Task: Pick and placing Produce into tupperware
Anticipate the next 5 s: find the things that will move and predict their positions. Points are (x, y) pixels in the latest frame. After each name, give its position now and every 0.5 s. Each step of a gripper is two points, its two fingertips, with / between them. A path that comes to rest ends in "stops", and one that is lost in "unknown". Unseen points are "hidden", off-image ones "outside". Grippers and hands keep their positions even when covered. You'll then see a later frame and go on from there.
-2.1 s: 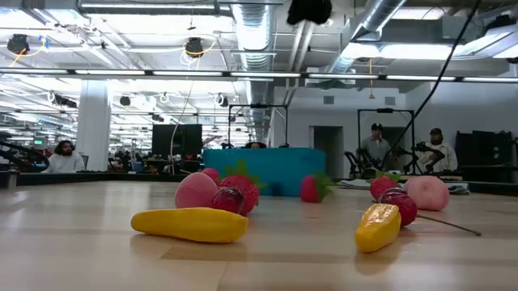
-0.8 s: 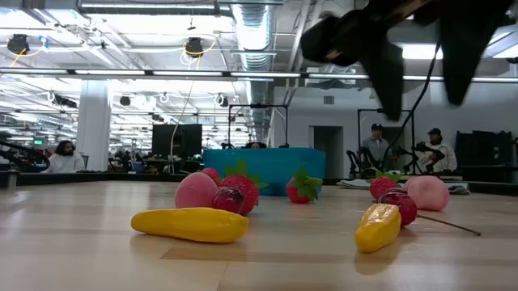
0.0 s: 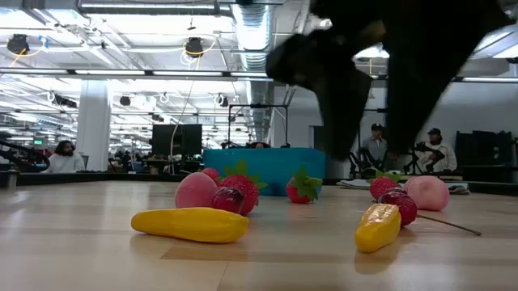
yellow toy banana: (378, 227) (378, 227) (433, 231) (475, 234) (485, 228) (444, 178) (411, 139) hidden hidden hidden (266, 46)
robot's right gripper: (393, 139)/(337, 148) (415, 175)/(353, 179) (445, 223)/(375, 217) outside/(448, 225) (505, 229)/(492, 228) (482, 215)/(479, 215) (347, 81)/(346, 81) outside outside outside (255, 53)/(256, 53)

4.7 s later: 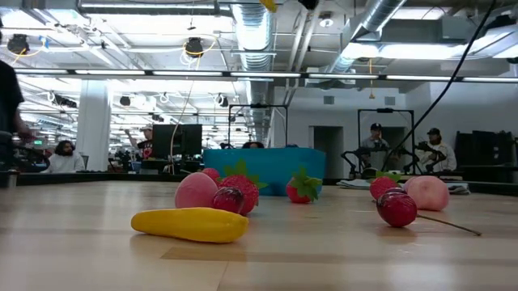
yellow toy banana: (268, 3) (265, 75) (265, 133) (271, 136) (272, 139) hidden hidden hidden hidden hidden hidden
robot's left gripper: outside outside outside outside outside outside outside outside (212, 79)/(188, 61) (204, 163)/(166, 158) (226, 164)/(201, 161)
robot's right gripper: (261, 1)/(261, 1) (253, 84)/(253, 84) (259, 129)/(259, 129) (265, 131)/(267, 132) (263, 128)/(269, 134) (277, 34)/(279, 51) outside outside outside outside outside

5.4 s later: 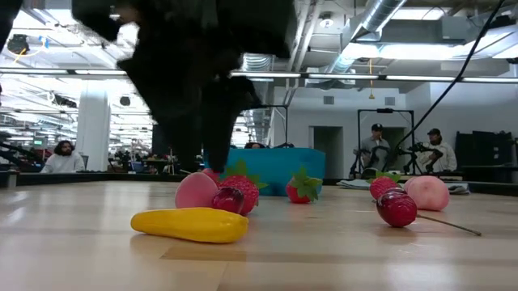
pink toy peach: (197, 194) (196, 193) (193, 194) (196, 195) (206, 138) (218, 73) (227, 15) hidden hidden hidden hidden
robot's left gripper: (217, 175)/(188, 173) (213, 195)/(184, 195) (207, 196)/(189, 195) (201, 201)/(189, 202) (198, 177)/(187, 176) (234, 63)/(228, 57) (226, 2)/(220, 1) outside outside outside outside

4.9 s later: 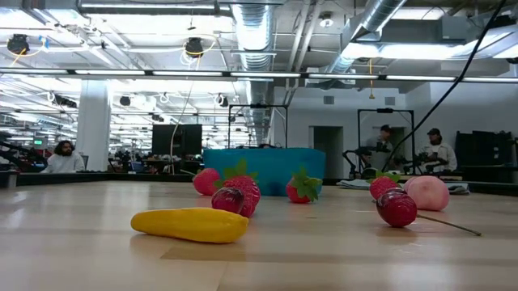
pink toy peach: hidden hidden hidden (258, 22) (246, 100) hidden hidden hidden hidden hidden hidden
robot's left gripper: outside outside outside (257, 25)/(261, 20) (250, 106)/(255, 102) (255, 160)/(260, 157) (257, 155)/(271, 147) (278, 116)/(292, 99) outside outside outside

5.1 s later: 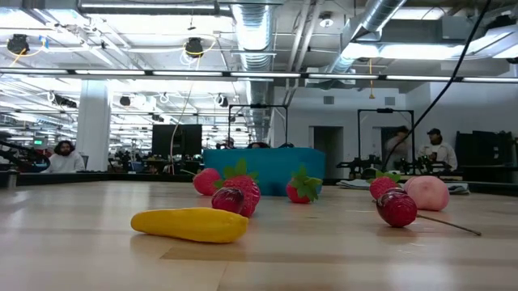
large toy strawberry: (240, 193) (240, 193) (240, 193) (240, 193) (258, 194) (295, 195) (315, 195) (375, 196) (394, 196) stops
dark red cherry: (228, 203) (228, 203) (228, 203) (228, 203) (222, 203) (212, 204) (216, 204) (203, 205) (201, 205) stops
robot's right gripper: outside (257, 31)/(265, 52) (235, 89)/(246, 104) (221, 135)/(234, 147) (229, 183)/(241, 189) (265, 181)/(267, 183) (315, 176)/(301, 180) (375, 185)/(350, 186) (385, 178)/(359, 178) (412, 166)/(375, 172) (404, 189)/(372, 192)

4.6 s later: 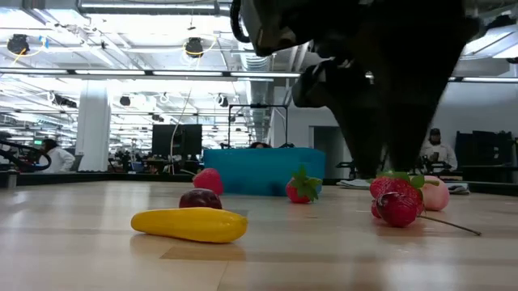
red cherry with long stem: (397, 209) (397, 209) (402, 210) (405, 211) (408, 212) (410, 215) hidden hidden hidden hidden hidden
robot's right gripper: (399, 165)/(366, 172) (410, 189)/(377, 191) (429, 200)/(393, 201) (420, 216)/(385, 214) (412, 215)/(396, 214) (414, 214)/(399, 215) (337, 145)/(328, 154) outside outside outside outside

